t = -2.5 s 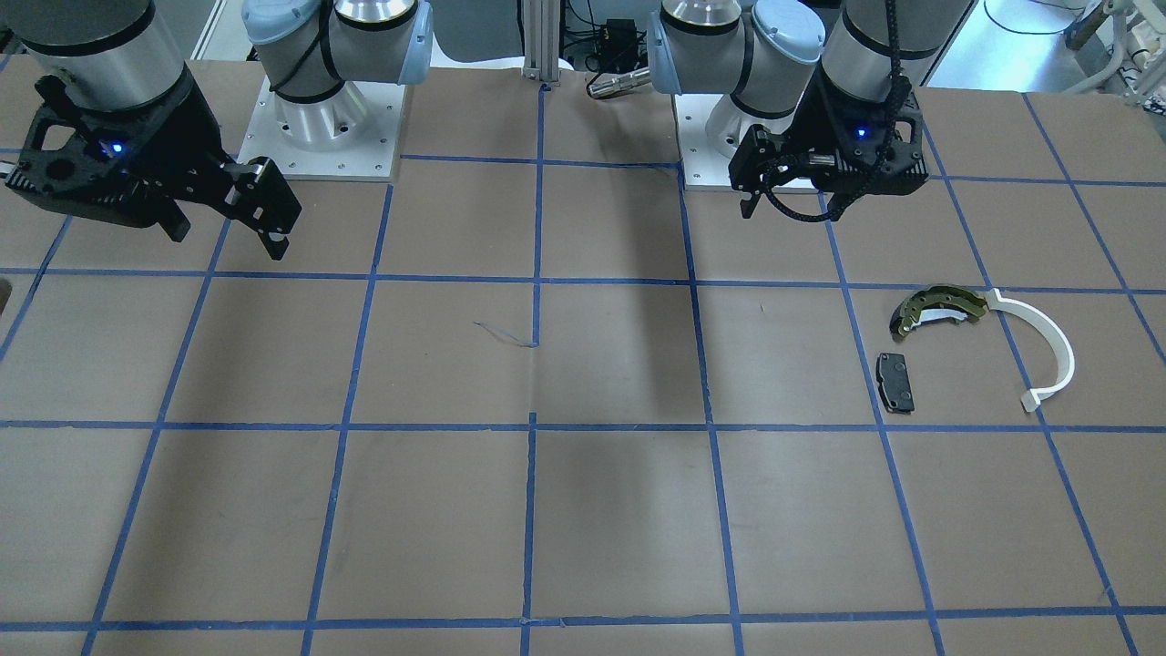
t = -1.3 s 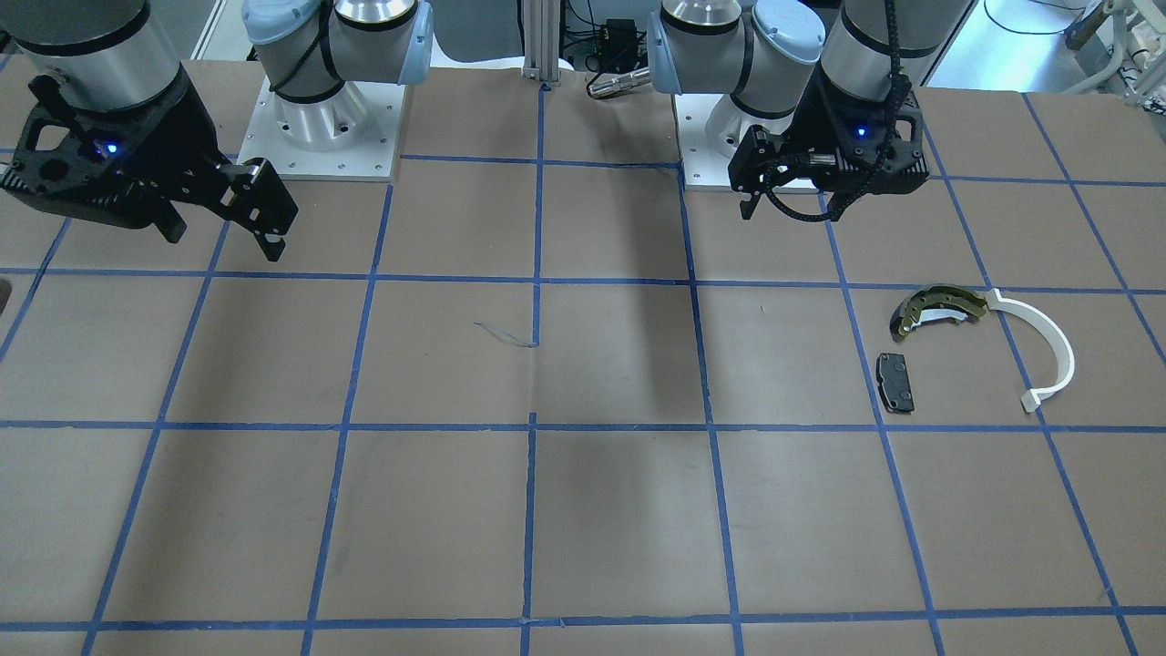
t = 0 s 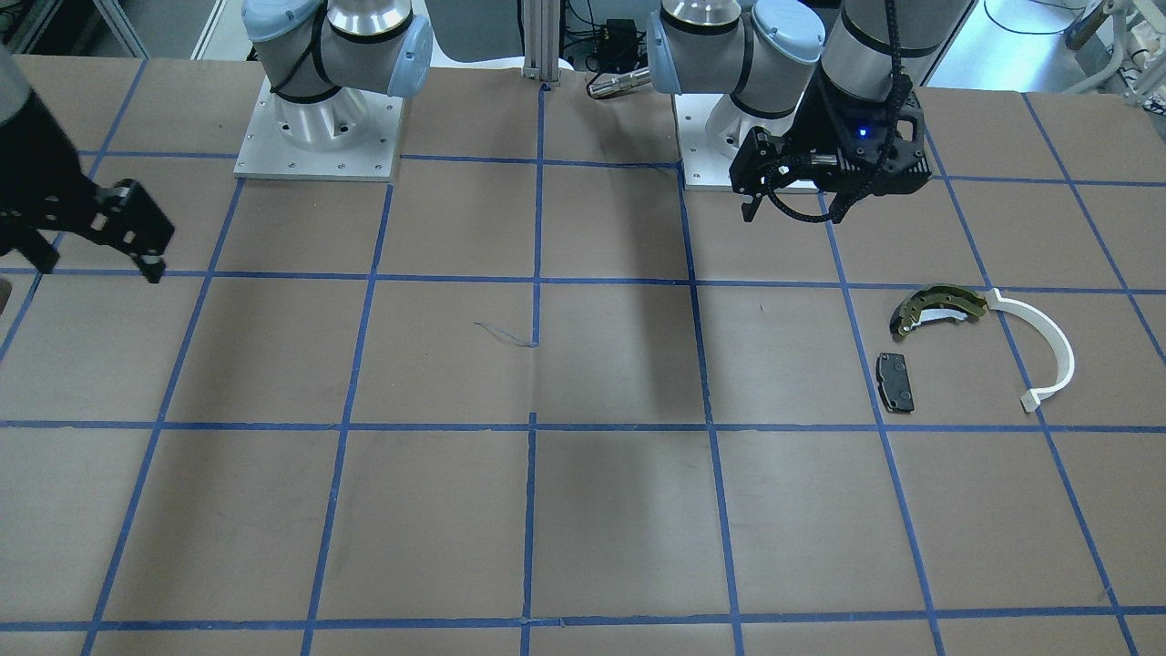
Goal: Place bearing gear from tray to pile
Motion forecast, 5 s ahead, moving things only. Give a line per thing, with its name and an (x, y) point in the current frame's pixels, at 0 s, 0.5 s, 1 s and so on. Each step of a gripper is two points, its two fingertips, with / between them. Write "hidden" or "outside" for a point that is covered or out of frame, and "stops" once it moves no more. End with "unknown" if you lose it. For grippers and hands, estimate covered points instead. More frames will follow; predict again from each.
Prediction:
robot's right gripper: (105, 279)/(7, 268) outside outside outside outside outside outside outside outside (118, 351)/(97, 352) (361, 353)/(342, 352)

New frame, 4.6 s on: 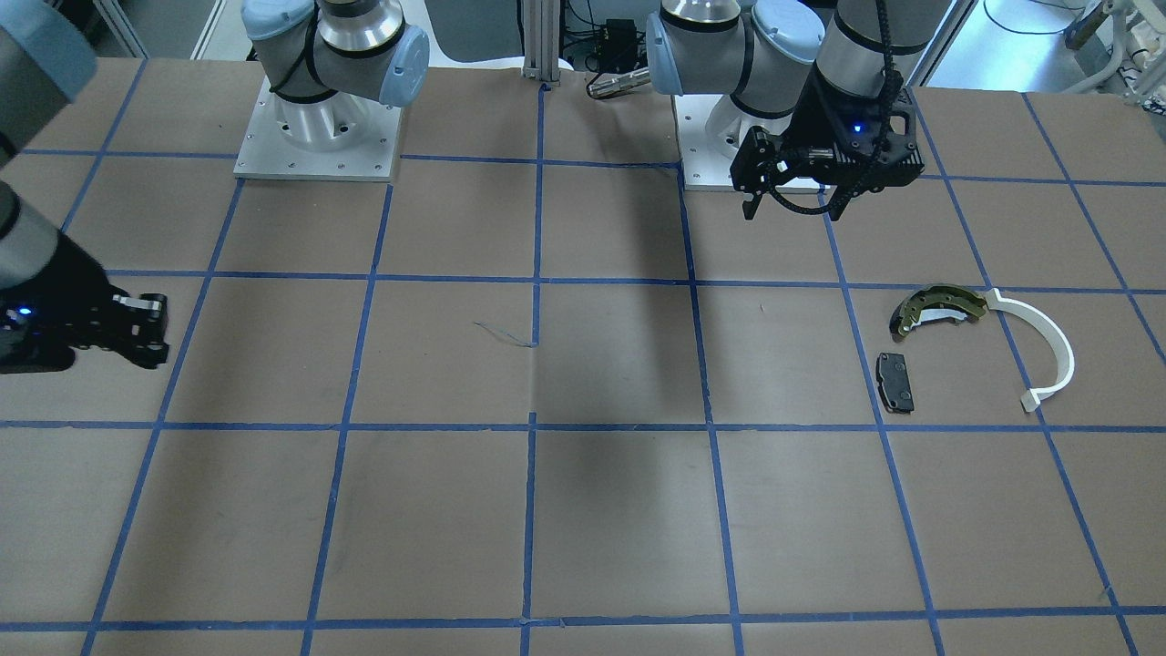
robot's left gripper: (825, 219)/(749, 217) (823, 222)/(747, 221) (830, 224)/(755, 224) (831, 243)/(758, 243) (811, 268)/(738, 267) (731, 302)/(660, 298) (641, 343)/(573, 334) (594, 370)/(531, 360) (570, 373)/(512, 362) (562, 371)/(520, 362) (553, 368)/(531, 364)
robot's right gripper: (164, 353)/(144, 354) (399, 354)/(381, 353) (531, 360)/(516, 356) (550, 373)/(526, 368) (493, 388)/(426, 381) (294, 400)/(217, 398) (42, 360)/outside outside outside outside outside

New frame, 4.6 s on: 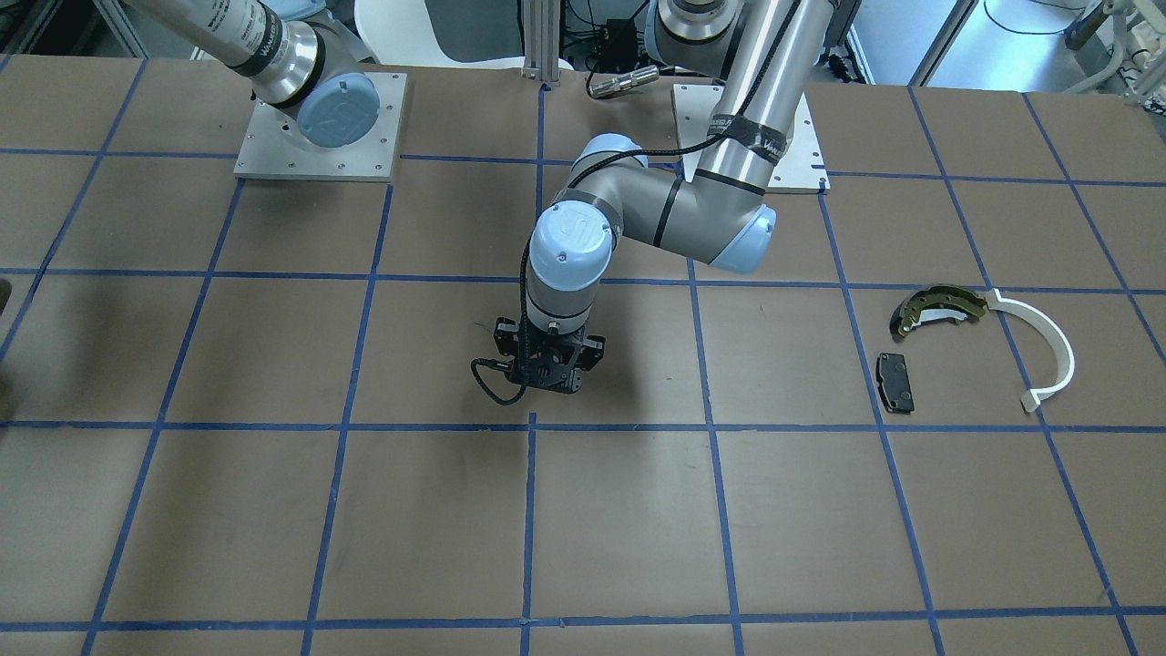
robot's left gripper: (561, 370)/(521, 362) (550, 368)/(535, 365) (570, 368)/(554, 364) (685, 383)/(667, 380) (835, 390)/(816, 387) (941, 376)/(922, 373) (991, 367)/(974, 363) (972, 376)/(956, 372) (952, 380)/(937, 376) (946, 374)/(931, 370) (950, 372)/(931, 367)
robot's right gripper: outside outside outside outside outside outside (127, 351)/(107, 351) (392, 346)/(375, 341) (529, 359)/(515, 351) (553, 362)/(540, 352) (567, 380)/(517, 345)

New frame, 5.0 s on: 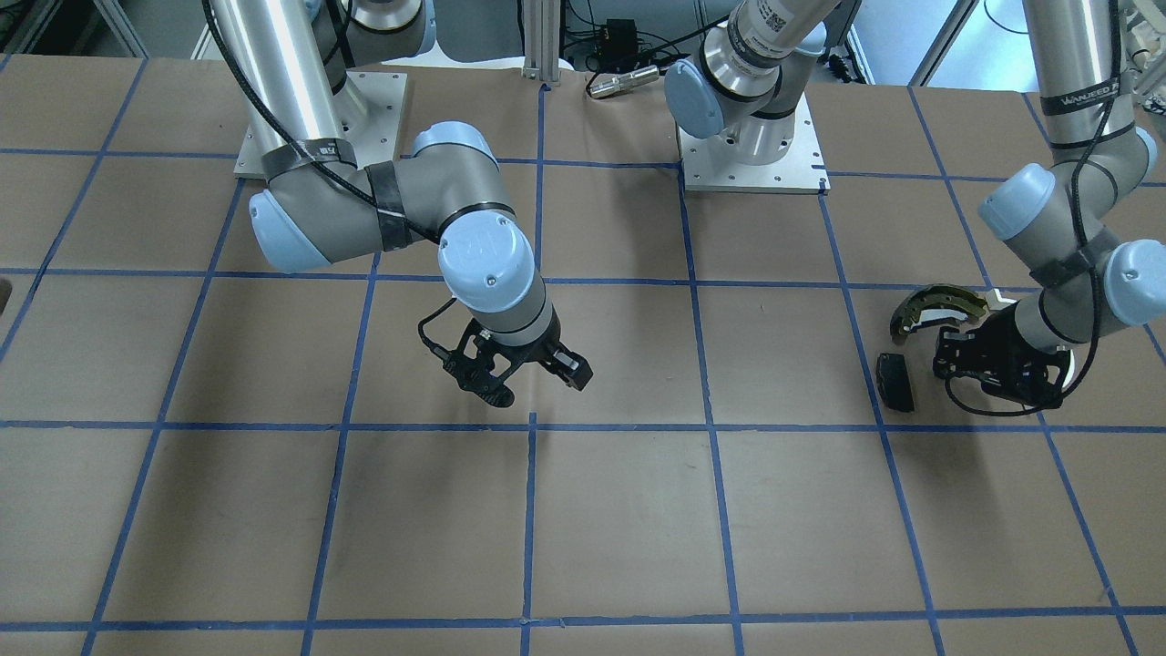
robot's left gripper: (951, 372)/(931, 367) (972, 380)/(924, 368) (913, 416)/(855, 404) (764, 413)/(694, 404) (673, 393)/(606, 378) (627, 384)/(565, 367) (615, 376)/(557, 360) (608, 376)/(558, 361) (599, 375)/(562, 363) (589, 375)/(572, 370) (629, 397)/(612, 393)
robot's right gripper: (566, 381)/(516, 346) (511, 386)/(442, 357) (421, 295)/(330, 276) (343, 241)/(243, 237) (345, 271)/(246, 268) (341, 271)/(242, 268) (347, 256)/(251, 252) stops

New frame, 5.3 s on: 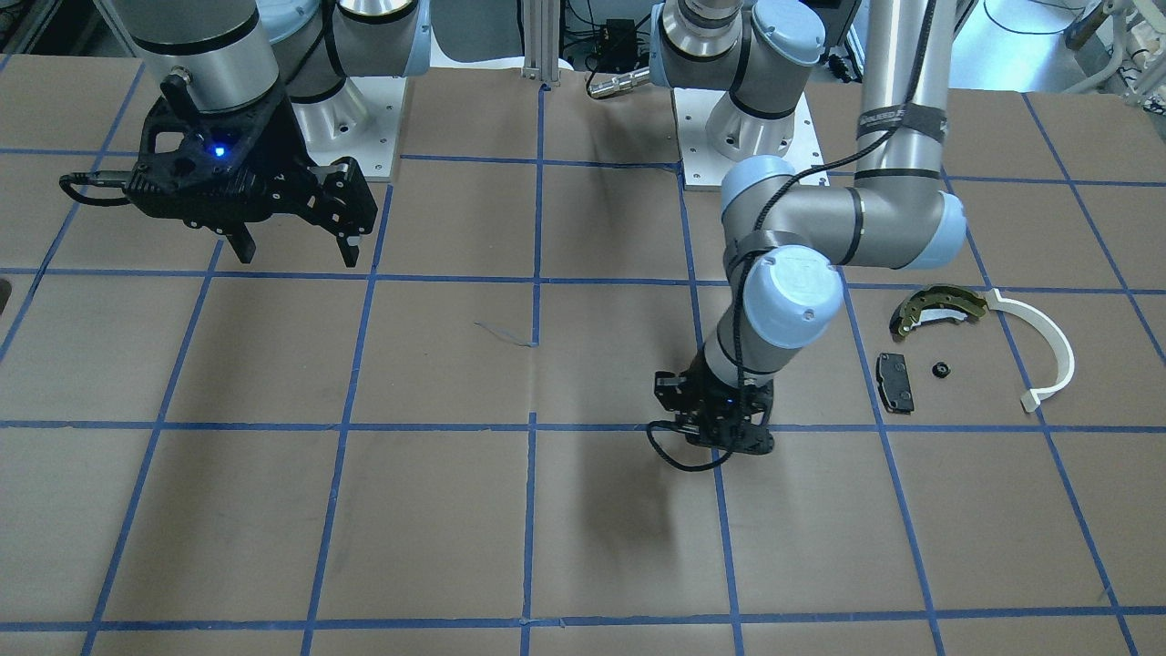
robot's left gripper: (697, 419)/(680, 416) (858, 428)/(840, 425) (966, 395)/(949, 391) (983, 376)/(968, 372) (973, 376)/(958, 372) (968, 375)/(953, 372) (969, 371)/(954, 367) (986, 370)/(944, 360) (1007, 373)/(957, 364) (993, 356)/(928, 355) (942, 297)/(860, 295)

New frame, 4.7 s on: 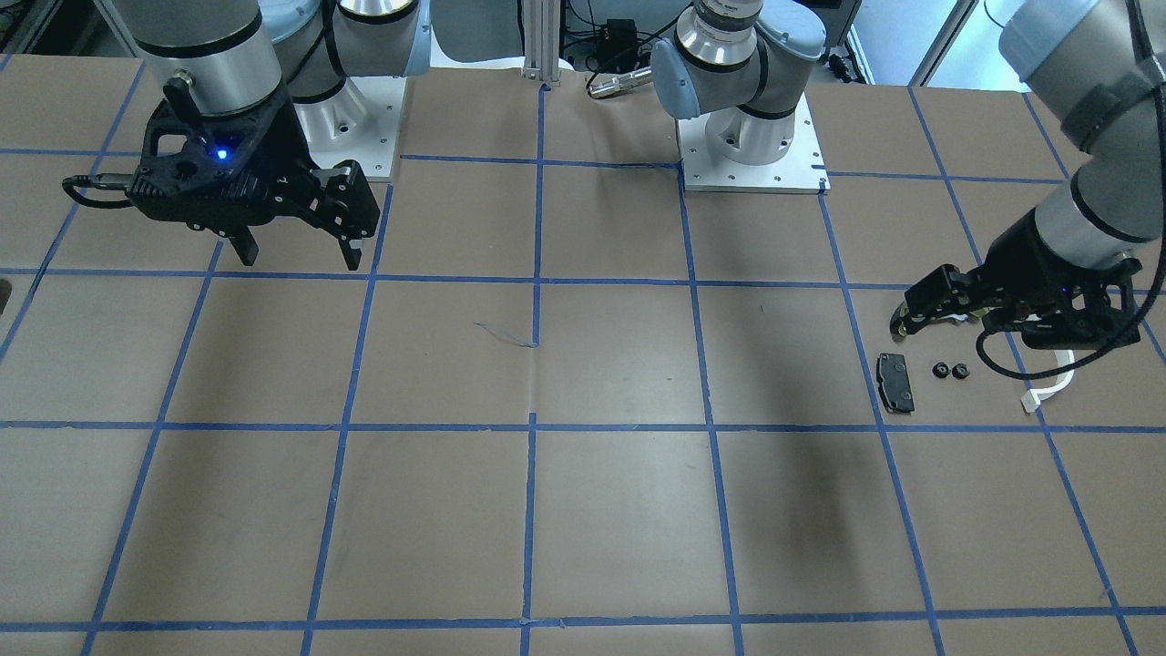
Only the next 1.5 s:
robot's left gripper: (978, 329)/(906, 329) (888, 267)/(805, 264) (817, 248)/(737, 248) (820, 234)/(737, 229)

